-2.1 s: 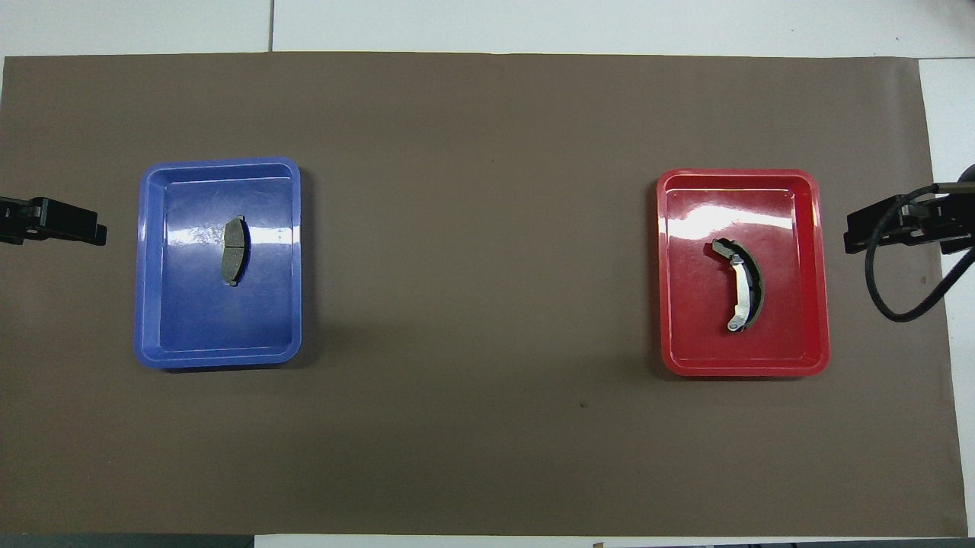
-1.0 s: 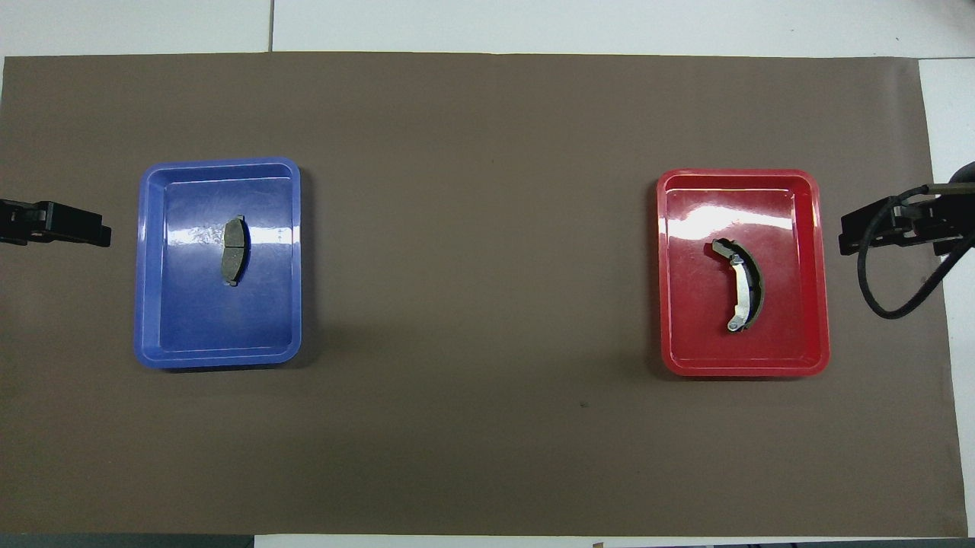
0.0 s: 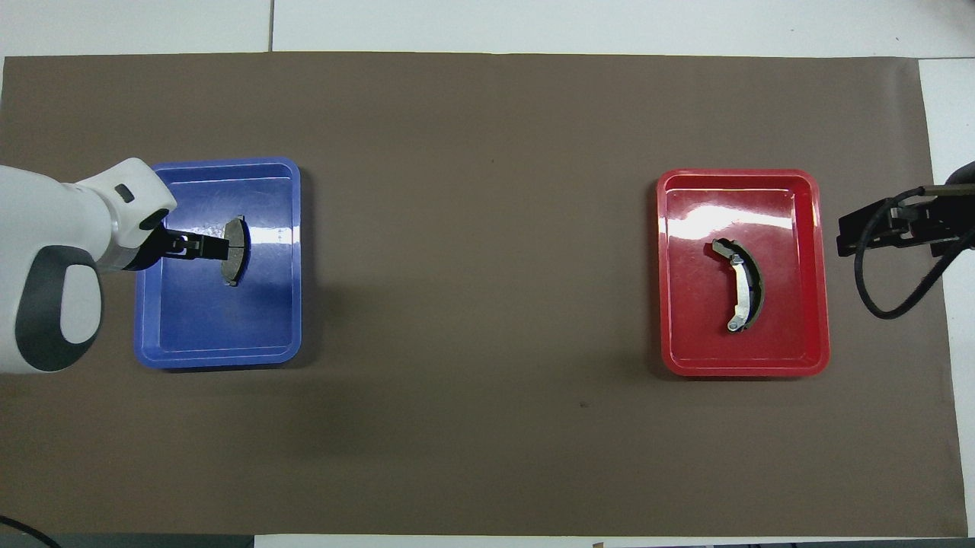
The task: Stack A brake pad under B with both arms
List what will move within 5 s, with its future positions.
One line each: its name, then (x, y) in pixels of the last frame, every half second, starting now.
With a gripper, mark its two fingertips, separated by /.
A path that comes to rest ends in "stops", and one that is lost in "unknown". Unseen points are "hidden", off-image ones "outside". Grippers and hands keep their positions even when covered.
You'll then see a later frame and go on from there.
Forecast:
small dark brake pad: (235, 251) (235, 251) (235, 251) (230, 248) (241, 240) (256, 236) hidden hidden (483, 280) (483, 280) hidden
curved brake shoe: (739, 283) (739, 283) (739, 283) (739, 283) (739, 283) (739, 283) (739, 283) (726, 272) (677, 252) (594, 243) (513, 254)
robot's left gripper: (217, 247)/(157, 243) (254, 249)/(204, 246) (245, 254)/(217, 253) (242, 253)/(221, 251) (224, 244)/(201, 243) (345, 259)/(321, 258) (471, 291)/(448, 291) (501, 275)/(456, 276) (443, 252)/(384, 257) (282, 228)/(213, 228) (144, 239)/(66, 231)
robot's right gripper: (934, 246)/(845, 246) (901, 245)/(820, 247) (824, 254)/(761, 258) (792, 267)/(735, 271) (776, 269)/(721, 273) (774, 272)/(721, 278) (760, 279)/(729, 282) (754, 272)/(729, 275) (710, 245)/(683, 249) (617, 225)/(591, 232) (537, 237)/(513, 245)

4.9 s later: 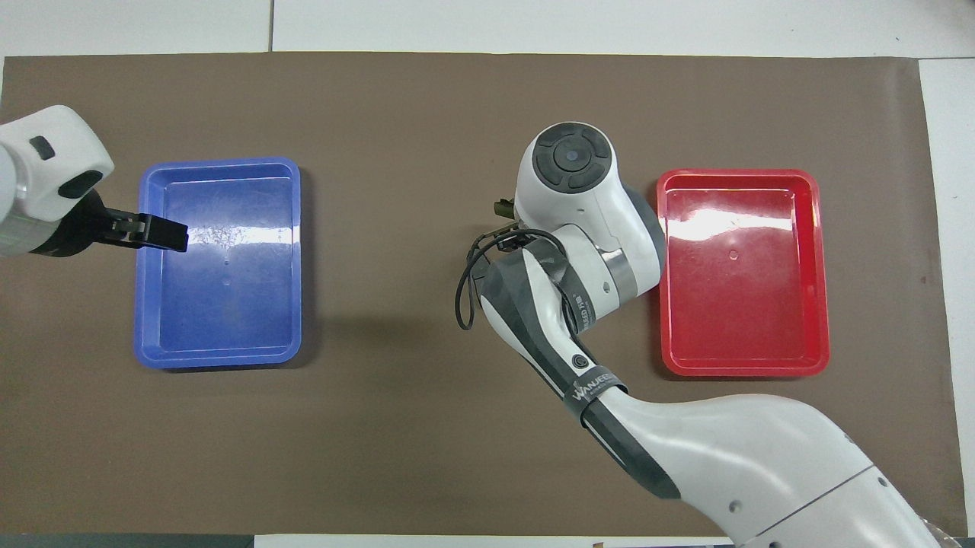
curved brake shoe: (524, 250) (484, 265) (478, 274) (480, 276) hidden (481, 277) stops
robot's left gripper: (178, 239)/(103, 232) (69, 248)/outside (84, 263)/(3, 252) stops
robot's right gripper: (551, 234)/(527, 242) (511, 249)/(488, 258) (504, 259)/(482, 268) (506, 261)/(484, 270) (510, 259)/(473, 273) (526, 246)/(472, 260) (674, 207)/(605, 206) (812, 230)/(733, 217) (942, 248)/(853, 236) (941, 247)/(852, 237) (955, 249)/(863, 239)

